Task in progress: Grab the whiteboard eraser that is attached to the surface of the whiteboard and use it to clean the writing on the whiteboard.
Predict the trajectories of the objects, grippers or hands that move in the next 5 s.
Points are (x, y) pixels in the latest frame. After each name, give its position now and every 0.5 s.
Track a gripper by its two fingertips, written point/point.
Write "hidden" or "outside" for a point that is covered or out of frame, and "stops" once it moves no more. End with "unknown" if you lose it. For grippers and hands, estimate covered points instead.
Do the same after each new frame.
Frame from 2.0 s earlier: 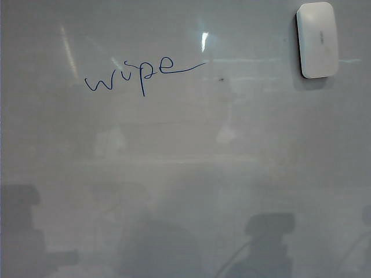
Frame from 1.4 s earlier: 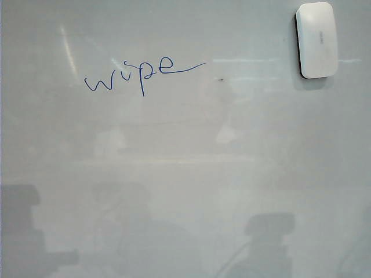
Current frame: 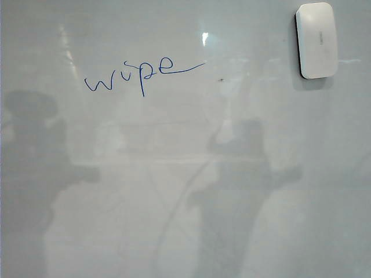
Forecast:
white whiteboard eraser: (317, 40) (317, 40) (317, 40) (317, 40) (317, 40) (317, 40) (311, 37) (301, 33) (254, 25) (197, 27) (180, 60)
robot's right gripper: outside outside outside outside (321, 31)/(358, 28) (310, 38)/(348, 32) (305, 46)/(342, 40) (300, 45)/(332, 37) (236, 3)/outside (180, 38)/(197, 12) (186, 73)/(203, 49)

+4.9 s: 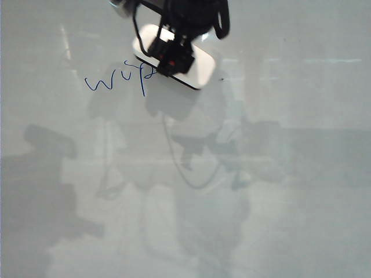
white whiteboard eraser: (174, 57) (199, 69) (210, 59) (210, 60) (196, 64) (160, 64) (144, 76) (156, 60) (159, 59) (160, 76) (180, 95)
robot's right gripper: (178, 72)/(193, 46) (194, 83)/(215, 59) (211, 69)/(234, 47) (204, 74)/(227, 54) (194, 78)/(217, 59) (148, 77)/(172, 59) (129, 92)/(153, 73) (158, 72)/(178, 48) (154, 83)/(161, 52) (172, 74)/(171, 43) (188, 115)/(184, 86)

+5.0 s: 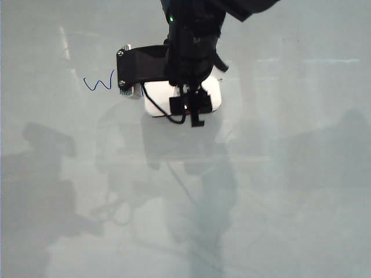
white whiteboard eraser: (182, 96) (139, 62) (117, 65) (118, 81) (126, 96) (107, 82) (109, 75) (159, 16) (224, 0) (236, 3) (211, 40)
robot's right gripper: (191, 112)/(187, 83) (141, 62)/(136, 30) (130, 74)/(122, 45) (129, 106)/(121, 78) (146, 110)/(137, 83) (125, 65)/(120, 38) (118, 117)/(112, 91) (166, 24)/outside outside outside (214, 72)/(224, 45)

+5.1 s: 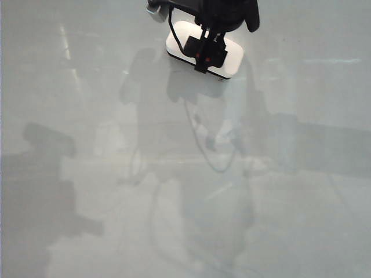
white whiteboard eraser: (205, 50) (185, 68) (182, 78) (250, 7) (329, 1) (332, 28) (328, 37) (327, 40) stops
robot's right gripper: (207, 64)/(218, 37) (183, 87)/(193, 60) (175, 117)/(183, 90) outside outside (324, 33)/(357, 25) (322, 41)/(354, 37) (312, 44)/(357, 39) (346, 13)/outside outside outside

